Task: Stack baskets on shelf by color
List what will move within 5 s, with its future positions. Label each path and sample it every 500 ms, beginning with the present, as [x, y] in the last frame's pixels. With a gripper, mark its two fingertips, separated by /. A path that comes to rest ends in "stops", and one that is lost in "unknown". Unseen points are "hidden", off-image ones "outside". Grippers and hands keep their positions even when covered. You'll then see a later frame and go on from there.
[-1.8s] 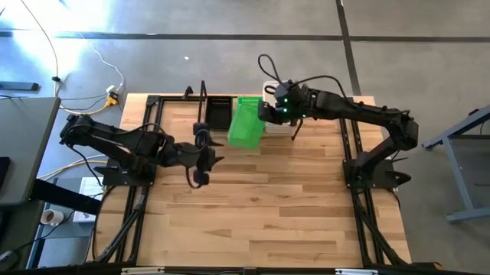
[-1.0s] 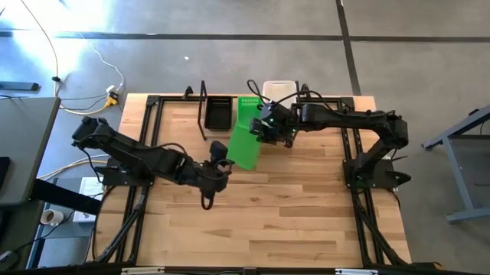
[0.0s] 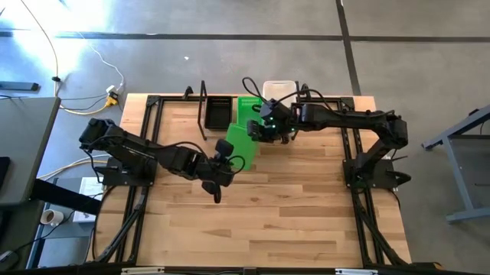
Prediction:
green plastic basket: [241, 147] [240, 142] [240, 131] [247, 116] [250, 111] stops
robot's left gripper: [233, 164]/[233, 165] [234, 162]/[233, 162] [238, 149]/[238, 149] [246, 133]/[246, 133] [250, 125]/[250, 125] [249, 122]/[249, 122] [247, 122]/[247, 122] [249, 123]/[249, 123] [249, 122]/[249, 123] [248, 119]/[249, 123] [247, 118]/[247, 121]
robot's right gripper: [252, 140]/[252, 140] [248, 135]/[252, 135] [258, 119]/[262, 118] [281, 100]/[284, 97] [298, 93]/[301, 90] [299, 93]/[301, 90] [299, 90]/[302, 88] [300, 86]/[303, 84] [300, 85]/[303, 82] stops

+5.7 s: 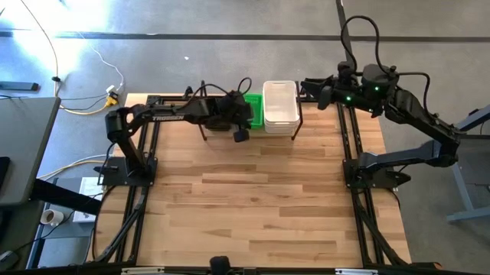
robot's left gripper: [251, 114]/[252, 121] [243, 108]/[245, 114] [213, 127]/[215, 133] [193, 146]/[193, 151] [193, 154]/[192, 159] stops
robot's right gripper: [301, 82]/[304, 80] [295, 107]/[298, 102] [295, 126]/[296, 122] [306, 126]/[305, 121] [321, 129]/[320, 124] [322, 141]/[321, 135] [310, 153]/[309, 147] [307, 149]/[307, 144] stops

